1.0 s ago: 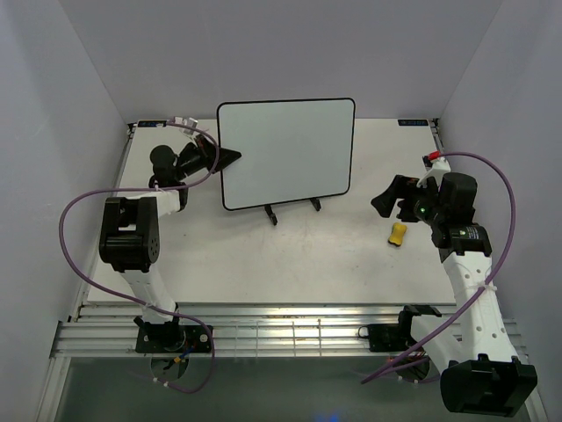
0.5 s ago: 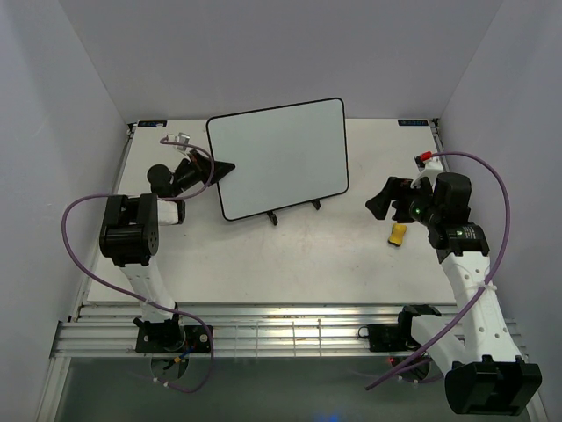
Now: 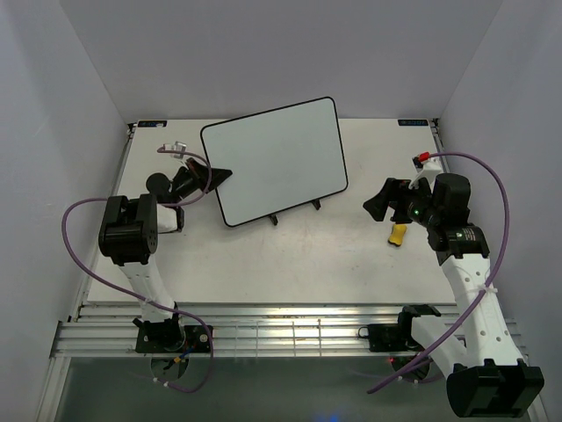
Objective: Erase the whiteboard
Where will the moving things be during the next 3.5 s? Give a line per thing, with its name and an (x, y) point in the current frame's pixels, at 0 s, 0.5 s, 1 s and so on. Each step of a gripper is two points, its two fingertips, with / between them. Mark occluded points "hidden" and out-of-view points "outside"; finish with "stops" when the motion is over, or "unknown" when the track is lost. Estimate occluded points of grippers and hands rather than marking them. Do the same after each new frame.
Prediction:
robot's left gripper: (230, 171)/(230, 172) (224, 177)/(227, 179) (218, 175)/(231, 183) (209, 173)/(226, 178) (159, 151)/(185, 144) (134, 181)/(166, 171) (127, 217)/(162, 207) (129, 222)/(162, 210)
robot's right gripper: (365, 203)/(389, 203) (364, 203)/(388, 202) (364, 203)/(388, 202) (367, 202)/(391, 202) (377, 200)/(406, 202) (398, 193)/(432, 194) (401, 209)/(436, 209) (396, 212)/(430, 212)

